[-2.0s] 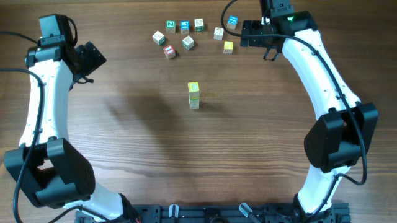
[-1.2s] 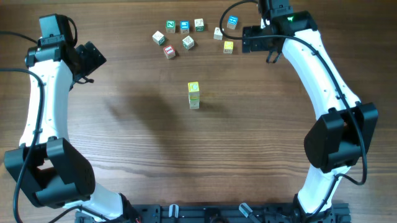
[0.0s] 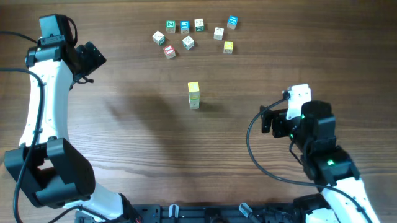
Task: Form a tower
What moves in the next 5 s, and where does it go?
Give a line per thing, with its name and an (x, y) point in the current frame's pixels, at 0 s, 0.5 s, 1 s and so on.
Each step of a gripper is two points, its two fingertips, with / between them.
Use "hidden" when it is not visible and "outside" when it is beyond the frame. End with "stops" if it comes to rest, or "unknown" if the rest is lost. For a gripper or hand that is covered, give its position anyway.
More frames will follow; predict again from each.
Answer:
robot's left gripper: (71, 80)/(97, 61) (71, 80)/(97, 61) (71, 80)/(97, 61) (71, 80)/(97, 61) (71, 80)/(97, 61) (71, 80)/(97, 61) (71, 80)/(97, 61) (71, 80)/(97, 61) (71, 80)/(97, 61) (71, 80)/(97, 61) (58, 69)/(87, 47)
robot's right gripper: (262, 108)/(293, 103) (253, 119)/(281, 108) (253, 121)/(281, 108) (255, 129)/(283, 115) (263, 124)/(294, 111) (272, 119)/(305, 111) (275, 117)/(308, 111) stops

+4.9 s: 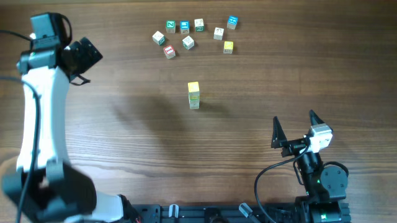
robot's left gripper: (67, 76)/(93, 56) (40, 102)/(74, 75) (16, 30)/(52, 6) (42, 84)/(75, 70) (87, 108)/(118, 106) (100, 116)/(128, 110) (105, 121)/(132, 114) (104, 121)/(132, 114) stops

